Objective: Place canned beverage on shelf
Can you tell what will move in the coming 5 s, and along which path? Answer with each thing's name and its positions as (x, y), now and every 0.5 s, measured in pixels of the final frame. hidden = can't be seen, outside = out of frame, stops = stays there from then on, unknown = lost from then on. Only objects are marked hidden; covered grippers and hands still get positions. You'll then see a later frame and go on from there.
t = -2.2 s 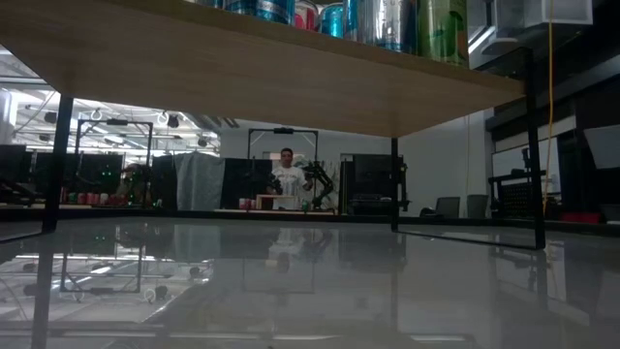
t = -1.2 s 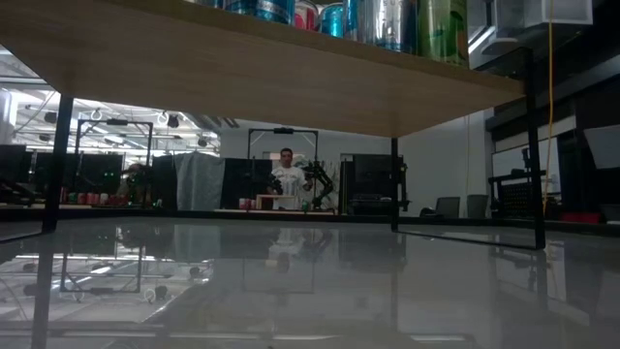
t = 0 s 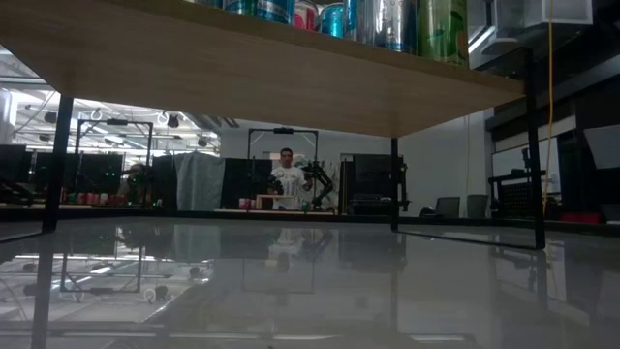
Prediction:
red strawberry Fanta can: hidden hidden (601, 92) (503, 101) (479, 133) (478, 141) stops

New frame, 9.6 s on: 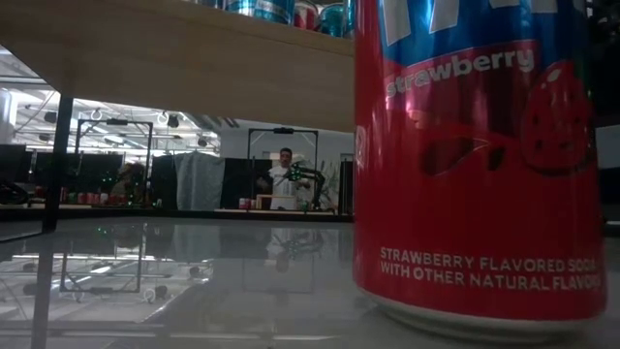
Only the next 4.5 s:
red strawberry Fanta can: (477, 141) (477, 141) (477, 141) (477, 141) (478, 140) (482, 140) (486, 140) (501, 106) (458, 36) (383, 2)

